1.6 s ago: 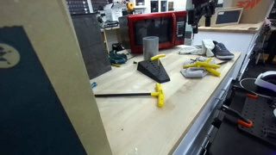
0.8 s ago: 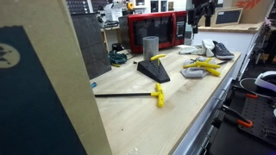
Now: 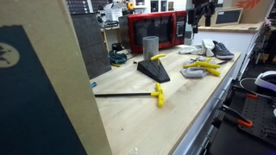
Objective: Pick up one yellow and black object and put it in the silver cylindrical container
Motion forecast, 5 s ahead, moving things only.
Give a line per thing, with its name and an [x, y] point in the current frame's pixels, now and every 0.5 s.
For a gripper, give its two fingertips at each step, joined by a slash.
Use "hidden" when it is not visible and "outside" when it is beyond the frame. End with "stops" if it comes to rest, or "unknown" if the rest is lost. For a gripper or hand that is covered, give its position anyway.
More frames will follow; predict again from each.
gripper: [206, 27]/[195, 33] [206, 27]/[195, 33] [206, 27]/[195, 33] [206, 27]/[195, 33] [206, 27]/[195, 33] [206, 27]/[195, 33] [204, 31]/[194, 37] [209, 41]/[200, 48] [215, 46]/[208, 53] [208, 46]/[203, 54] [197, 56]/[196, 63]

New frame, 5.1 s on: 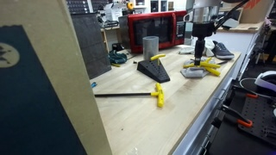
gripper: [198, 58]/[197, 65] [200, 58]/[201, 65] [200, 65]/[203, 72] [200, 69]/[201, 71] [199, 68]/[199, 68] [200, 61]/[202, 64] [201, 61]/[205, 67] [201, 65]/[205, 71] [200, 58]/[198, 64] [204, 53]/[196, 56] [202, 55]/[190, 55]

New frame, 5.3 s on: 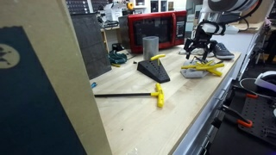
yellow and black T-handle hex key: [204, 63] [204, 63] [203, 64] [202, 65] [202, 65] [202, 65] [202, 65] [199, 66] [198, 66] [197, 66] [195, 67]
gripper: [203, 59]/[188, 59] [204, 63]/[191, 62] [204, 64]/[200, 63] [203, 63]/[203, 63] [202, 60]/[201, 60] [210, 60]/[199, 60] [209, 60]/[194, 62] [202, 64]/[195, 66] [202, 64]/[194, 65] [201, 63]/[192, 65] [197, 65]/[196, 65]

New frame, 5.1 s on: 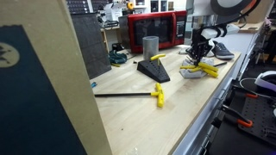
yellow and black T-handle hex key: [194, 67] [195, 62] [196, 56] [197, 51] [195, 49] [192, 44] [182, 35] [169, 27] [166, 26] [161, 23] [149, 19]
gripper: [197, 65]/[196, 65] [195, 60]/[194, 60] [195, 53]/[194, 53] [196, 50]/[195, 50] [195, 48]/[194, 48] [191, 44]/[190, 44] [182, 36]/[181, 35] [169, 28]/[168, 27] [166, 28]/[166, 27] [163, 24]/[162, 23] [150, 20]/[149, 20]

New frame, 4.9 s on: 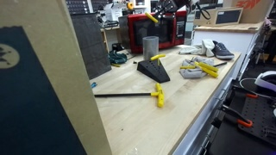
yellow and black T-handle hex key: [152, 18] [142, 19] [138, 17] [139, 16] [143, 18] [148, 20] [150, 25] [144, 27] [144, 29] [148, 39] [148, 40]
gripper: [153, 19]/[153, 19] [142, 22]/[142, 21] [138, 19]/[138, 18] [141, 18]/[140, 18] [147, 25]/[147, 25] [149, 22]/[149, 22] [151, 27]/[151, 27] [144, 29]/[144, 28] [146, 31]/[146, 30] [151, 35]/[151, 32] [154, 37]/[153, 28]

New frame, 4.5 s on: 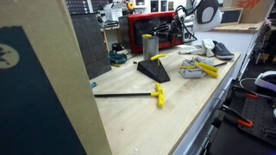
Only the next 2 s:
gripper: [151, 35]/[151, 32] [155, 37]/[154, 28] [161, 32]/[155, 19] [173, 33]/[161, 23] [185, 25]/[172, 15]

